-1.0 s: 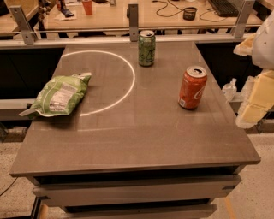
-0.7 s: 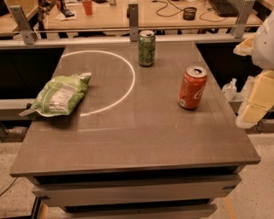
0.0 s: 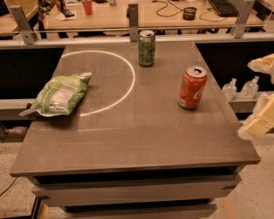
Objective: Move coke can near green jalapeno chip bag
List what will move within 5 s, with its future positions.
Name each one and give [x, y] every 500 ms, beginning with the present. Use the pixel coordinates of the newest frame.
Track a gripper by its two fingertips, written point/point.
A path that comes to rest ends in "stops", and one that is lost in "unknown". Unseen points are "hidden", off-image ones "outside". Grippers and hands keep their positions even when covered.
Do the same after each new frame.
robot gripper: [242, 134]/[250, 65] [241, 133]/[257, 66] [231, 127]/[254, 67] [223, 120]/[250, 67] [222, 118]/[249, 66] [212, 112]/[237, 67] [205, 109]/[228, 69] [200, 109]/[220, 72] [195, 108]/[212, 76] [189, 104]/[204, 73] [184, 96]/[196, 77]

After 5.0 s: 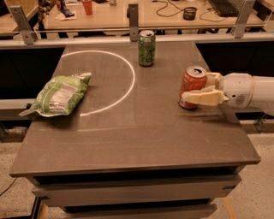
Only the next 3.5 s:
red coke can: [193, 88] [195, 84] [200, 68] [199, 59] [197, 52] [191, 48] [180, 50] [175, 52]
robot gripper: [184, 96]/[196, 77] [187, 90]/[197, 74] [189, 75]/[200, 59] [187, 63]/[199, 50] [185, 54]/[197, 44] [179, 49]/[191, 41] [170, 51]/[181, 43] [165, 53]/[175, 45]

